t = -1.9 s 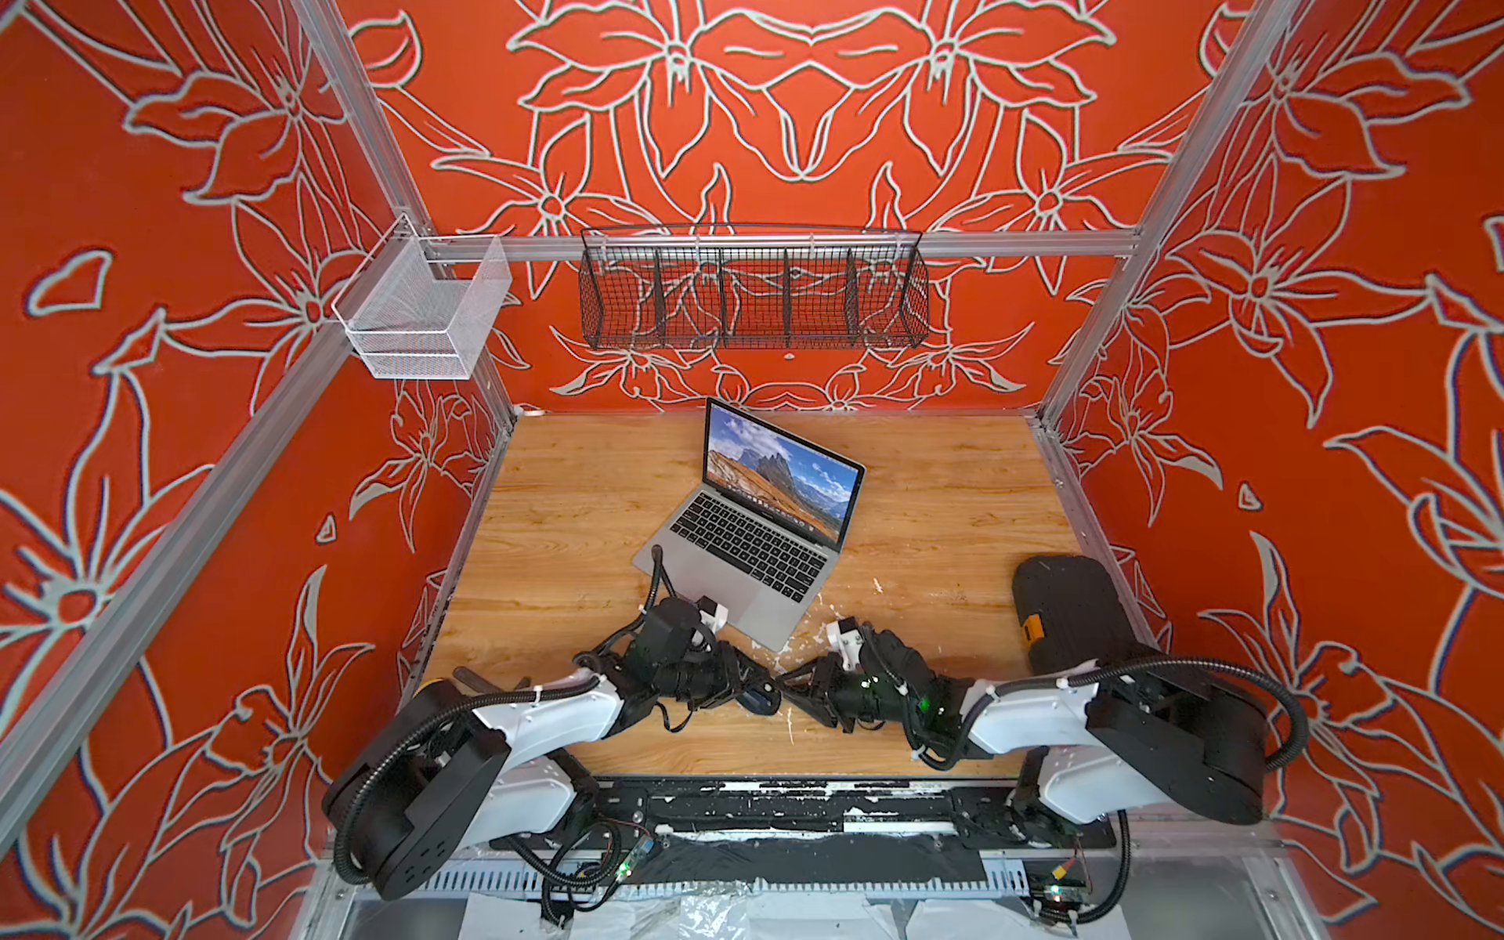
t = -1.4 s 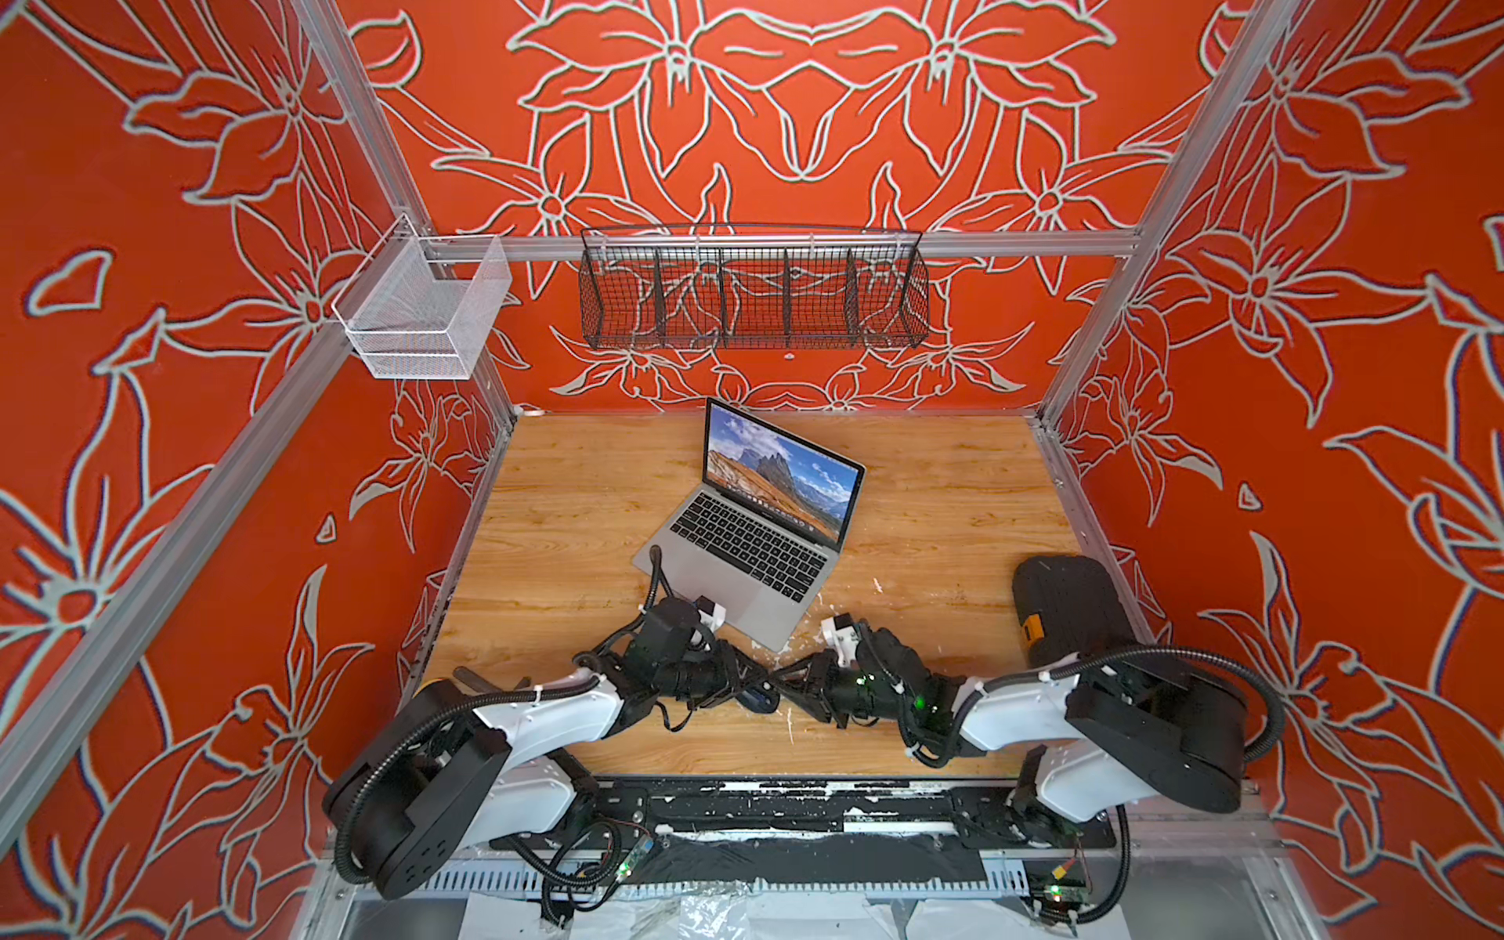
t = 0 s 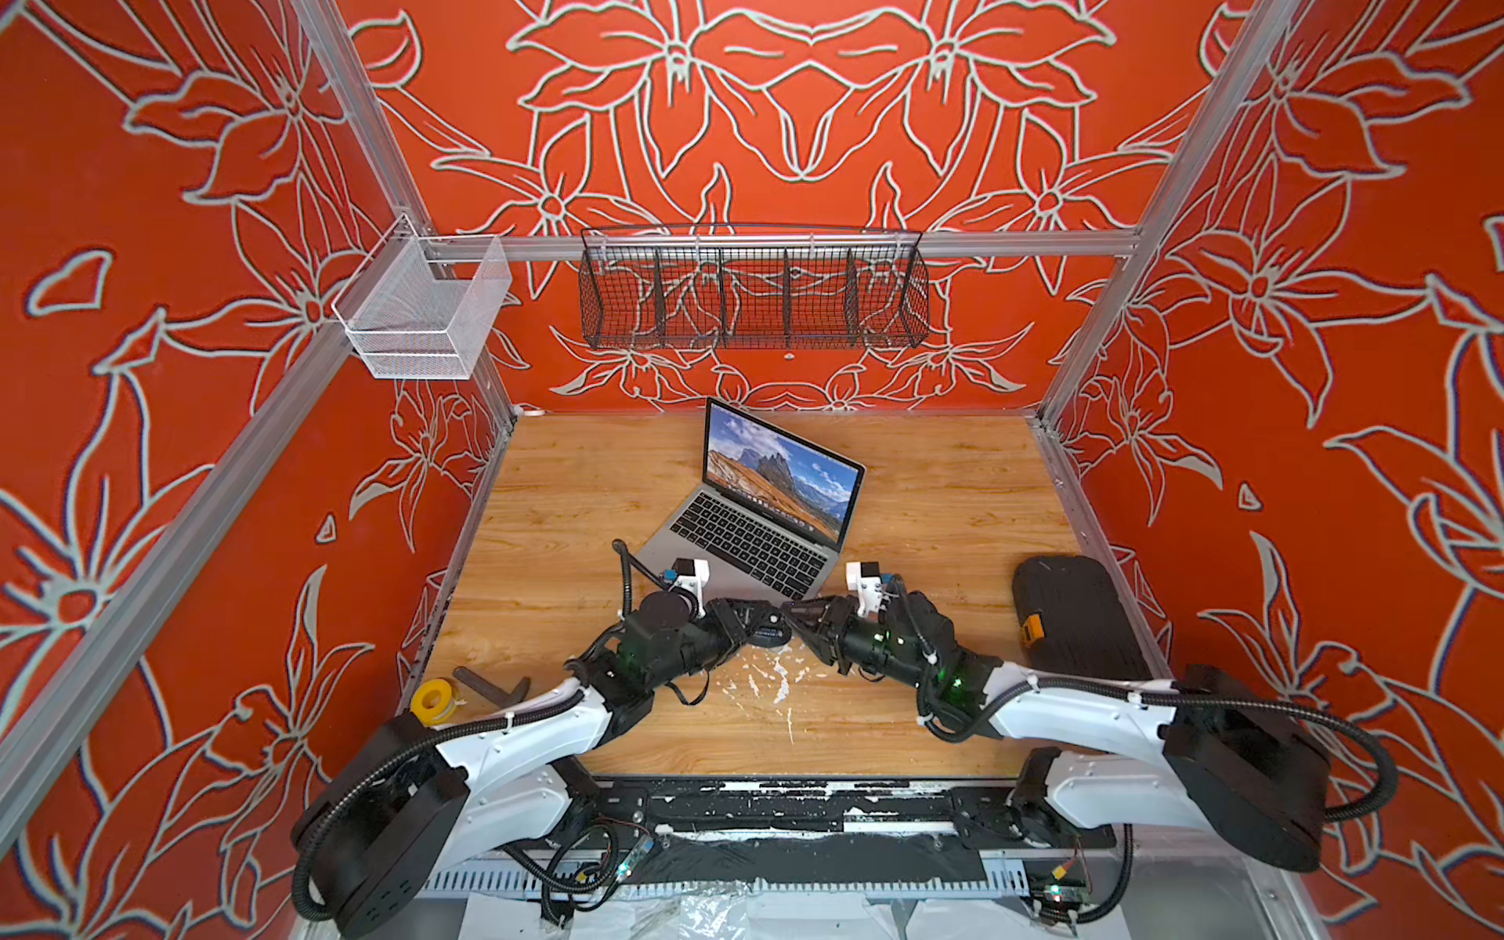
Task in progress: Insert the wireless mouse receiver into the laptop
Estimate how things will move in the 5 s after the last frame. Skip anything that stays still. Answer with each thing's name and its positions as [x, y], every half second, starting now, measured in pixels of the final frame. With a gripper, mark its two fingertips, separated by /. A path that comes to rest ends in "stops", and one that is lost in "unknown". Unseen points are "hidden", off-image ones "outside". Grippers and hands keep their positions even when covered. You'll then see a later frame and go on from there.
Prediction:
black wireless mouse: [761, 625] [770, 653] [770, 683] [765, 705] [764, 712] [764, 712] [764, 712] [764, 712] [759, 709] [748, 705] [740, 703]
left gripper: [761, 609]/[757, 642] [772, 637]/[762, 668] [777, 666]/[758, 693] [776, 692]/[752, 711] [775, 700]/[750, 717] [775, 700]/[750, 717] [775, 700]/[750, 717] [775, 700]/[750, 717] [772, 696]/[745, 714] [767, 679]/[733, 701] [729, 649]/[707, 667]
right gripper: [783, 609]/[790, 620] [779, 591]/[786, 606] [803, 652]/[808, 663] [798, 697]/[802, 706] [788, 710]/[794, 719] [785, 713]/[792, 723] [783, 714]/[790, 724] [783, 716]/[790, 724] [801, 704]/[808, 713] [822, 699]/[830, 710] [827, 714]/[839, 724]

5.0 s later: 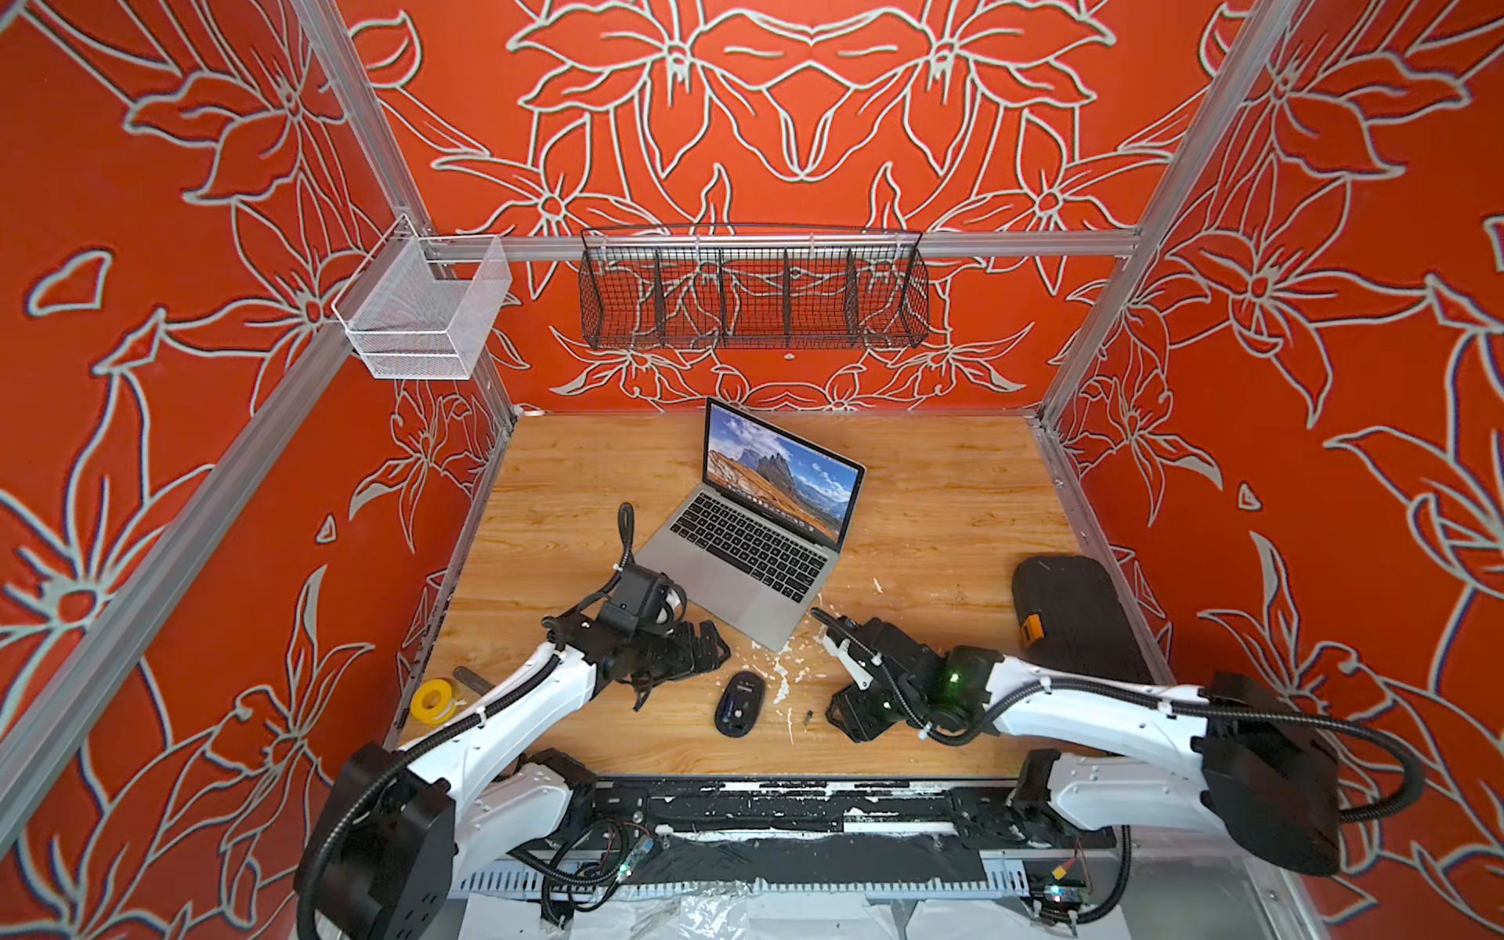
left gripper: [729, 649]/[707, 667] [714, 617]/[699, 636] [710, 609]/[696, 628] [699, 589]/[685, 613] [689, 576]/[673, 600] [684, 573]/[665, 595] [680, 561]/[658, 581] [675, 545]/[649, 565] [677, 535]/[637, 553] stops
right gripper: [827, 714]/[839, 724] [806, 713]/[821, 726] [799, 701]/[817, 717] [805, 708]/[821, 718] [804, 710]/[819, 718] [798, 704]/[813, 711] [805, 689]/[819, 697] [816, 676]/[830, 684] [824, 643]/[838, 653] [826, 601]/[839, 613] [824, 587]/[836, 599]

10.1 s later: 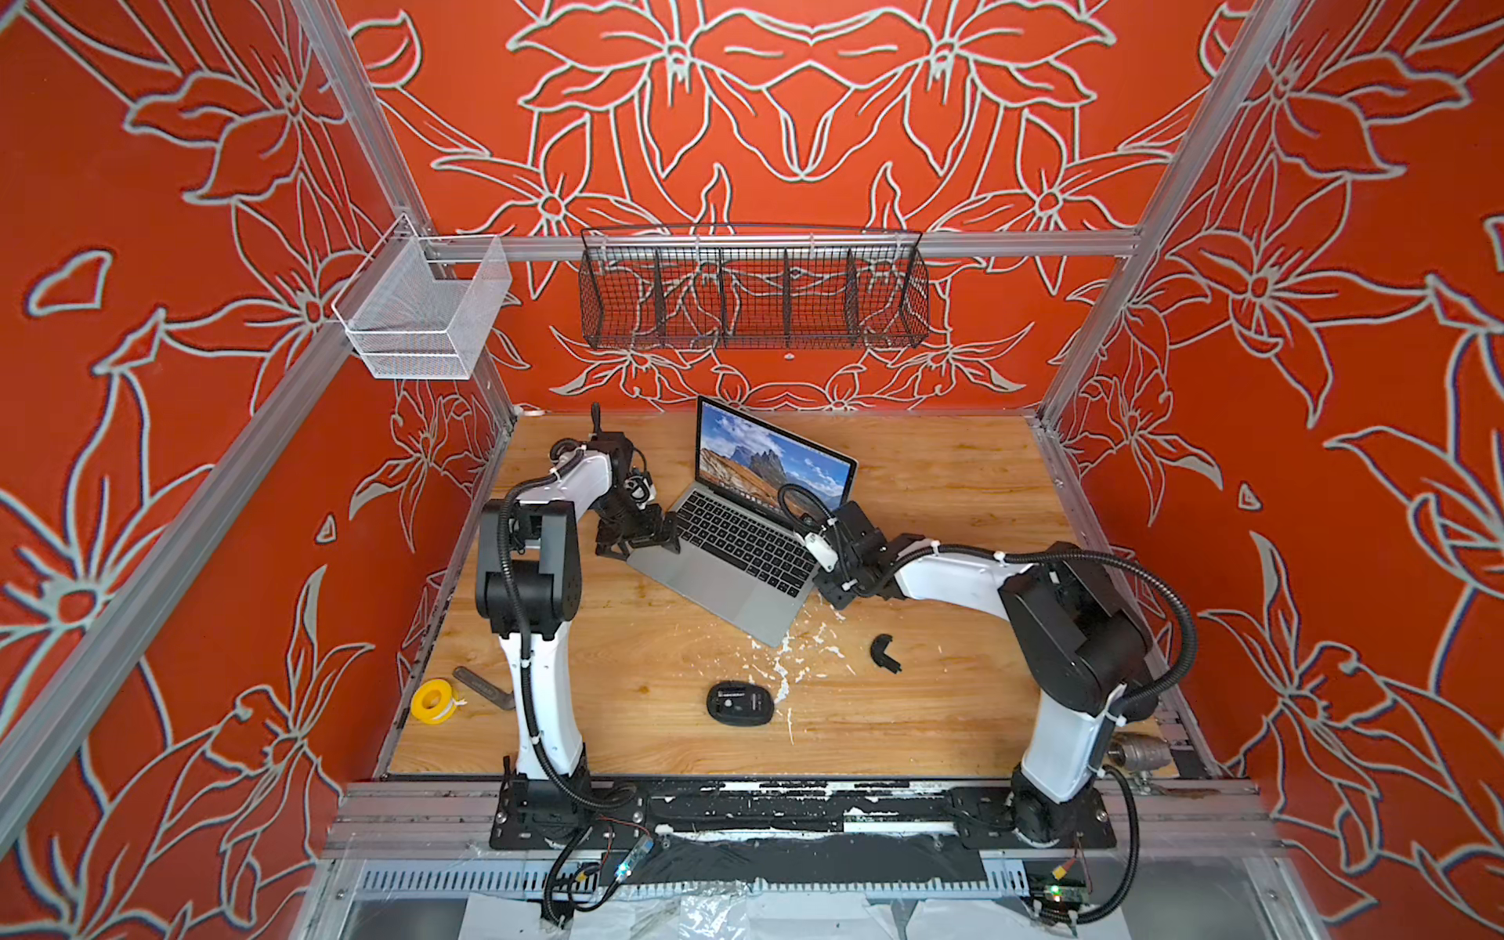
left gripper: [677, 545]/[625, 557] [676, 545]/[624, 557] [675, 545]/[624, 557] [674, 545]/[623, 557] [673, 530]/[622, 546] [688, 511]/[640, 530] [691, 506]/[646, 525] [687, 506]/[643, 525] stops

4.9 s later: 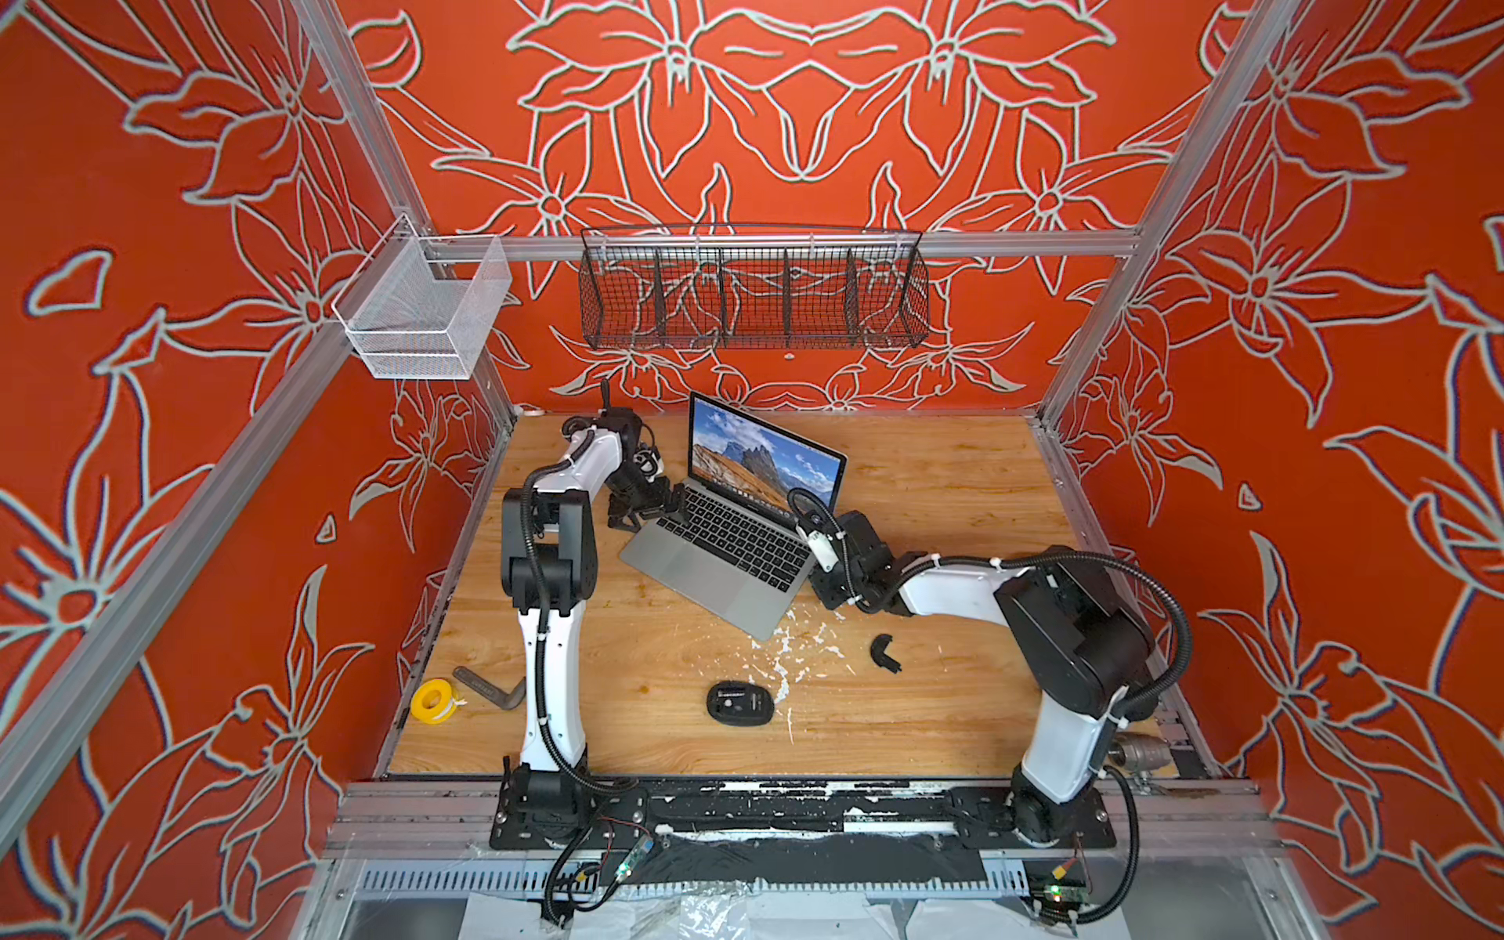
left gripper: [679, 508]/[637, 531] [674, 506]/[632, 528] [669, 505]/[627, 525] [667, 505]/[625, 524] [664, 504]/[622, 526] [660, 518]/[612, 540] [661, 530]/[609, 551] [679, 535]/[635, 548] [712, 573]/[685, 582] [706, 631]/[702, 658] [723, 694]/[720, 726]
right gripper: [813, 587]/[823, 599] [811, 586]/[821, 599] [808, 580]/[819, 594] [804, 571]/[815, 585] [800, 578]/[812, 592] [793, 575]/[802, 589] [785, 565]/[792, 580] [821, 568]/[827, 585] [868, 635]/[884, 647] [851, 658]/[896, 668] [855, 660]/[898, 672]

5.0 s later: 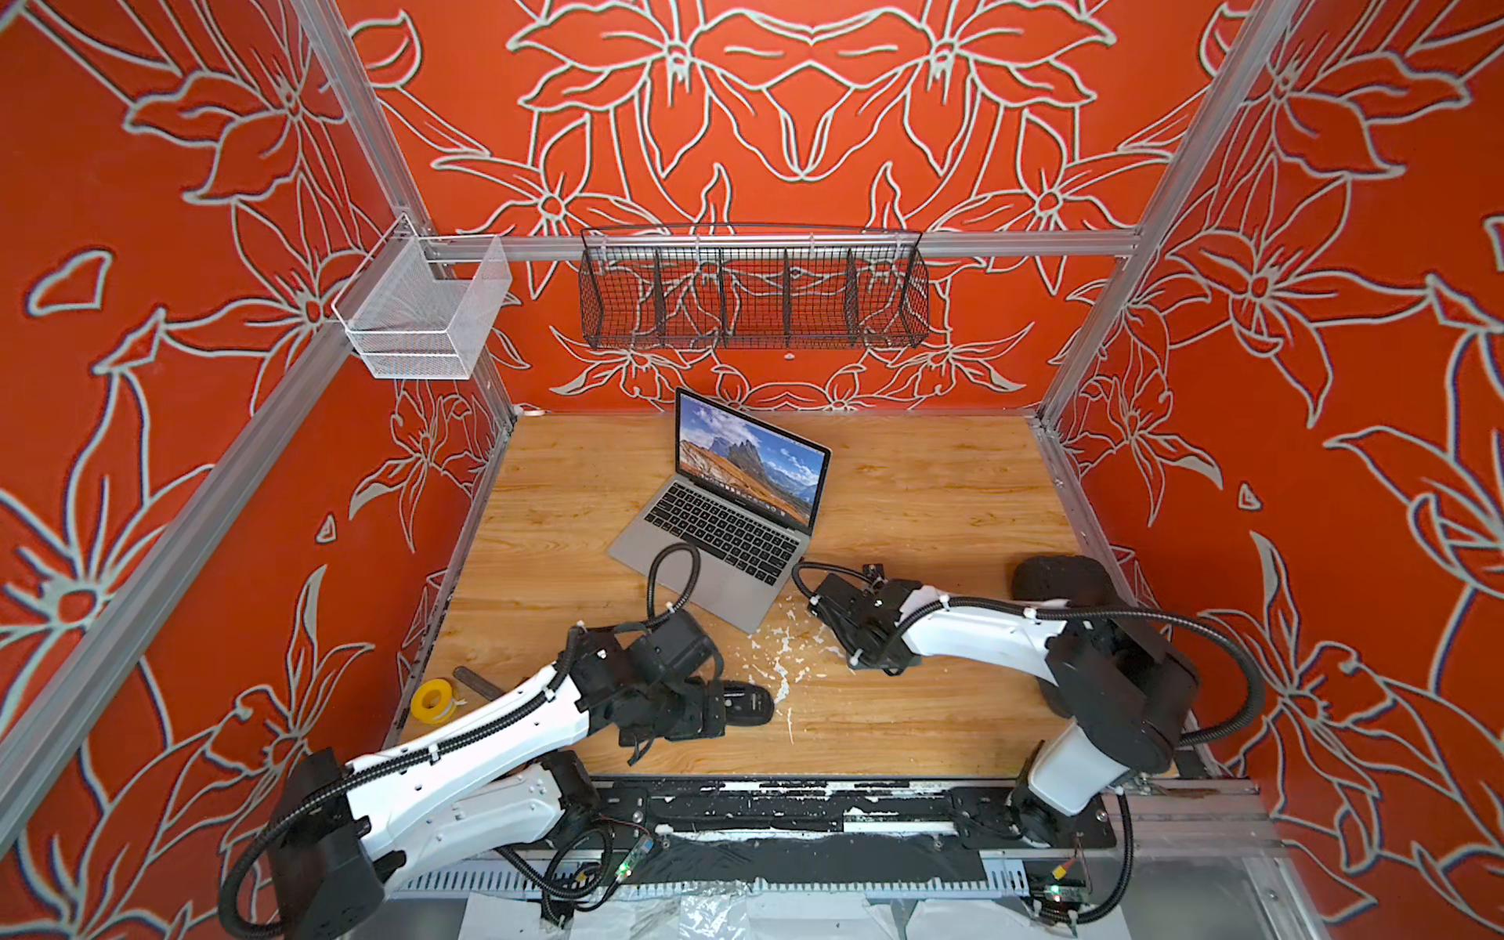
black wireless mouse: [740, 703] hidden [759, 698] [757, 696] [763, 700] [789, 700] stops
left gripper: [724, 698]/[721, 731] [773, 721]/[733, 735] [801, 704]/[721, 709] [804, 700]/[717, 691] [792, 710]/[733, 691] [814, 693]/[774, 721] [822, 685]/[781, 725] stops
right gripper: [855, 660]/[898, 672] [877, 653]/[896, 664] [887, 657]/[901, 668] [892, 662]/[906, 674] [899, 661]/[915, 672] [858, 653]/[865, 666] [835, 651]/[840, 662] [827, 651]/[831, 660] [825, 651]/[830, 661] stops

